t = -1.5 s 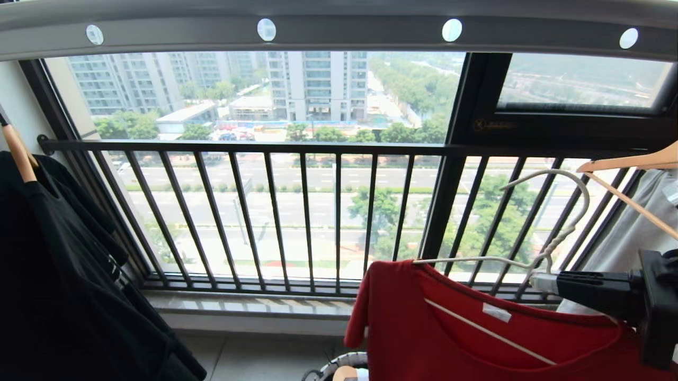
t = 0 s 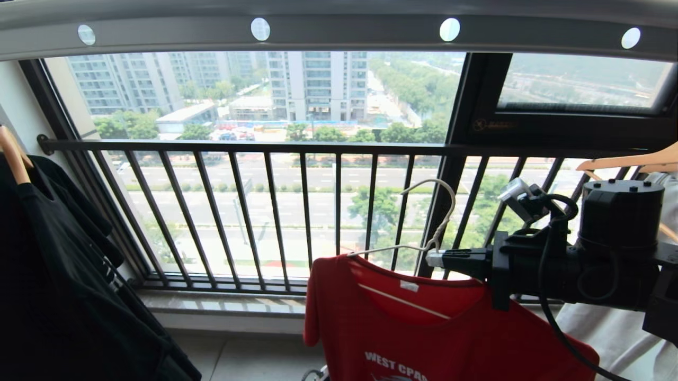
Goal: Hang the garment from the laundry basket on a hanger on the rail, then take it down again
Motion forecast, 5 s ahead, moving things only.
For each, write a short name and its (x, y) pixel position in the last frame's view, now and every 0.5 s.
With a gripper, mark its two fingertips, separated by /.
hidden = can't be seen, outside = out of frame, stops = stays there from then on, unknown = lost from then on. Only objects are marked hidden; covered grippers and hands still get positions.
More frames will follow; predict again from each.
red T-shirt: (434, 351) (433, 347) (431, 343) (429, 338) (426, 335) (422, 335) stops
white wire hanger: (432, 275) (429, 269) (426, 263) (422, 257) (415, 252) (408, 252) (404, 254) stops
robot's left gripper: outside outside (54, 380)/outside (219, 308)/(220, 309) (317, 267)/(319, 268) (307, 264)/(334, 270) (301, 246)/(342, 252) (299, 237)/(344, 241) stops
robot's right gripper: (430, 258)/(430, 256) (423, 259)/(424, 258) (423, 240)/(424, 239) (421, 237)/(422, 237) (417, 226)/(418, 226) (407, 233)/(408, 232) (402, 235)/(403, 234) stops

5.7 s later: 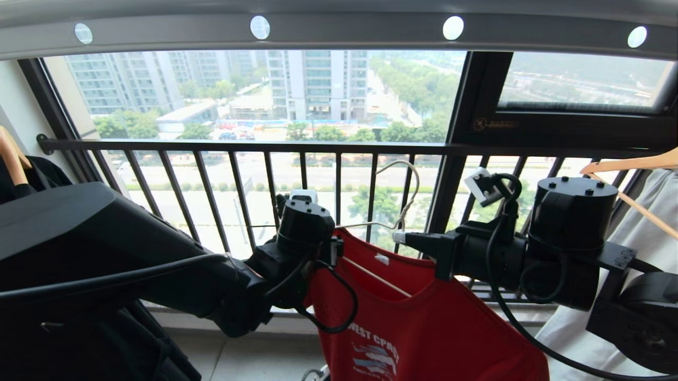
red T-shirt: (416, 336) (416, 333) (412, 333) (395, 331) (387, 329) (391, 326) (395, 324) (391, 321) (386, 319) (380, 318) (381, 318)
white wire hanger: (400, 253) (400, 250) (399, 249) (392, 252) (390, 250) (392, 247) (394, 244) (394, 241) (393, 239) (391, 242) (390, 244)
robot's left gripper: (293, 233)/(341, 235) (301, 232)/(332, 234) (314, 231)/(316, 231) (303, 228)/(305, 228) (292, 224)/(293, 224) (287, 225)/(288, 225) (291, 238)/(293, 238) (277, 216)/(278, 216) (275, 210)/(276, 209) (281, 205)/(283, 205) (284, 206)/(285, 205)
robot's right gripper: (395, 236)/(397, 235) (396, 232)/(398, 232) (398, 230)/(400, 229) (399, 233)/(401, 232) (397, 234)/(399, 233) (402, 230)/(403, 230) (408, 223)/(409, 223) (411, 220)/(412, 220) (411, 221)/(412, 221) (408, 227)/(409, 226) (408, 226)/(410, 226)

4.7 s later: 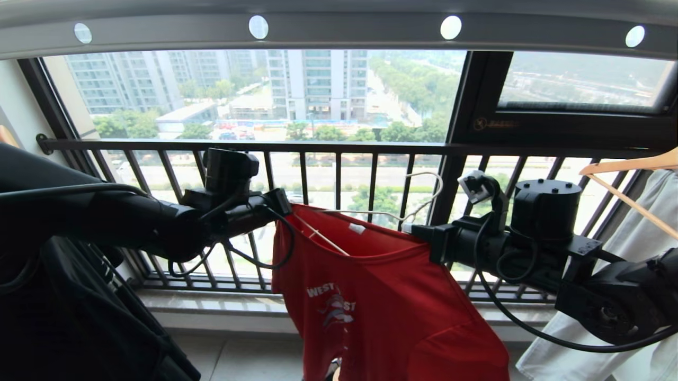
red T-shirt: (380, 317) (381, 318) (378, 319) (368, 321) (367, 325) (375, 324) (378, 326) (379, 330) (377, 336) (374, 343) (360, 347)
white wire hanger: (391, 242) (389, 245) (386, 248) (380, 255) (378, 259) (383, 254) (386, 247) (387, 239) (390, 232) (395, 228) (399, 224)
robot's left gripper: (282, 205)/(283, 204) (285, 208)/(286, 207) (286, 207)/(287, 206) (286, 207)/(287, 206) (289, 214)/(290, 213) (291, 218)/(292, 217) (291, 231)/(292, 230) (304, 240)/(306, 240) (317, 247)/(318, 246) (323, 252)/(325, 251) (328, 260)/(330, 260)
robot's right gripper: (408, 226)/(409, 226) (408, 226)/(409, 226) (400, 236)/(401, 236) (397, 242)/(398, 242) (390, 254)/(391, 253) (393, 248)/(394, 248) (398, 239)/(399, 238) (401, 230)/(402, 230) (401, 222)/(402, 222) (400, 217)/(401, 217) (401, 210)/(402, 210)

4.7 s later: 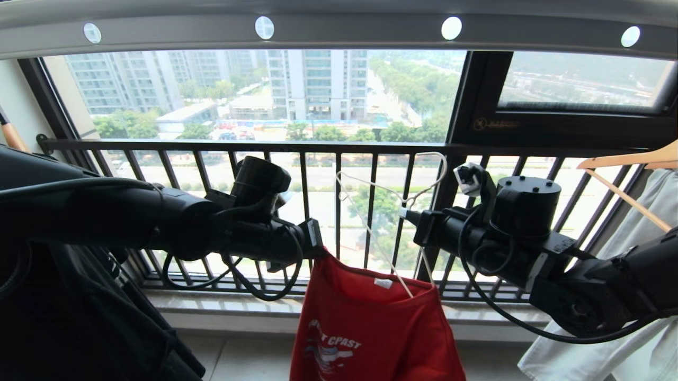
red T-shirt: (372, 346) (350, 347) (328, 348) (315, 348) (331, 345) (333, 352) (331, 360) (332, 364) (334, 372) (334, 378) (334, 378)
white wire hanger: (397, 225) (400, 223) (403, 220) (406, 219) (413, 219) (423, 212) (429, 206) stops
robot's left gripper: (326, 253)/(328, 253) (327, 266)/(328, 266) (330, 282)/(331, 282) (330, 275)/(331, 274) (328, 271)/(330, 271) (331, 287)/(333, 287) (332, 308)/(333, 308) (333, 316)/(335, 316) (327, 314)/(349, 316) (321, 313)/(353, 316) (336, 310)/(338, 311)
robot's right gripper: (401, 212)/(403, 212) (400, 209)/(401, 209) (403, 202)/(404, 202) (407, 201)/(409, 201) (414, 204)/(415, 204) (422, 197)/(423, 197) (429, 191)/(430, 191) stops

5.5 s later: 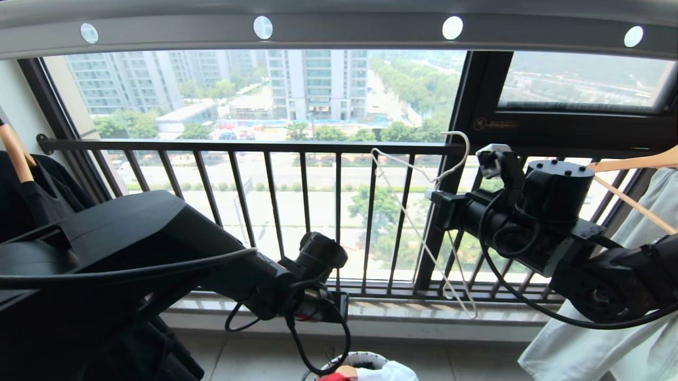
white wire hanger: (429, 207) (429, 210) (455, 235) (493, 251) (565, 225) (609, 186) (624, 173) (602, 163) (601, 155) (593, 152) (579, 156)
robot's left gripper: (336, 310)/(337, 310) (335, 298)/(336, 299) (326, 284)/(328, 284) (315, 263)/(317, 263) (304, 245)/(306, 245) (289, 230)/(291, 231) (275, 216)/(277, 216) (266, 206)/(268, 206) (254, 195)/(257, 196) (250, 192)/(253, 193) (246, 188)/(248, 188)
robot's right gripper: (429, 192)/(431, 192) (429, 195)/(431, 194) (439, 213)/(440, 212) (485, 228)/(487, 228) (568, 209)/(570, 208) (616, 155)/(619, 155) (629, 140)/(632, 140) (594, 137)/(597, 137) (594, 130)/(597, 130) (586, 130)/(588, 130) (568, 136)/(571, 136)

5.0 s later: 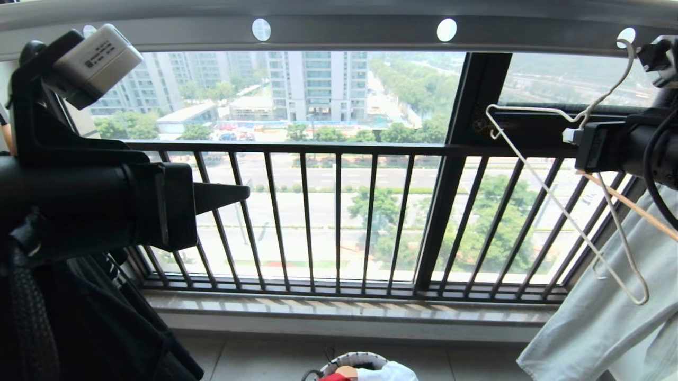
robot's left gripper: (246, 188)/(248, 188) (246, 187)/(248, 187) (242, 184)/(244, 184) (243, 187)/(246, 187) (248, 198)/(250, 198) (217, 226)/(219, 226) (70, 225)/(72, 226) outside outside outside outside
robot's right gripper: (568, 136)/(571, 136) (565, 139)/(568, 139) (553, 148)/(594, 146) (604, 153)/(671, 151) outside outside outside outside outside outside outside

